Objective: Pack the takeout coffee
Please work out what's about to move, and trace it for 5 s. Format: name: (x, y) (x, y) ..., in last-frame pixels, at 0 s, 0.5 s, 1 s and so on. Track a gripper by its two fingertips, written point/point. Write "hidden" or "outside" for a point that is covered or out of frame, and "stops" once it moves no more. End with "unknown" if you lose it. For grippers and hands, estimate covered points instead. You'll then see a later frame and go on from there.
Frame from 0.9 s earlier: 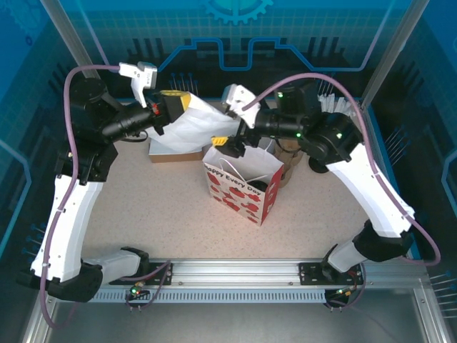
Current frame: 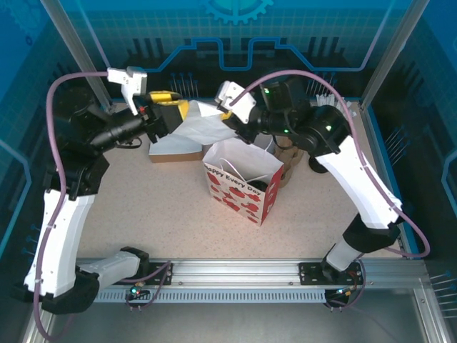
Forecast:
white paper napkin: (204, 124) (235, 134) (242, 150) (242, 163) (244, 170) (244, 171) (242, 169) stops
robot's left gripper: (180, 96)/(187, 103) (152, 123)/(167, 135) (154, 133)/(170, 143) (156, 135)/(172, 144) (158, 136)/(174, 145) (158, 136)/(174, 145) (158, 137)/(177, 145) (147, 162)/(171, 157) (138, 178)/(162, 170) (141, 172)/(166, 169) (153, 162)/(176, 164)
robot's right gripper: (224, 116)/(224, 116) (275, 127)/(276, 127) (259, 148)/(259, 147) (245, 165)/(245, 164) (236, 175)/(236, 174) (235, 175)/(242, 166) (255, 154)/(270, 138) (305, 174)/(334, 169) (310, 178)/(335, 180) (299, 166)/(323, 165) (299, 162)/(323, 160)

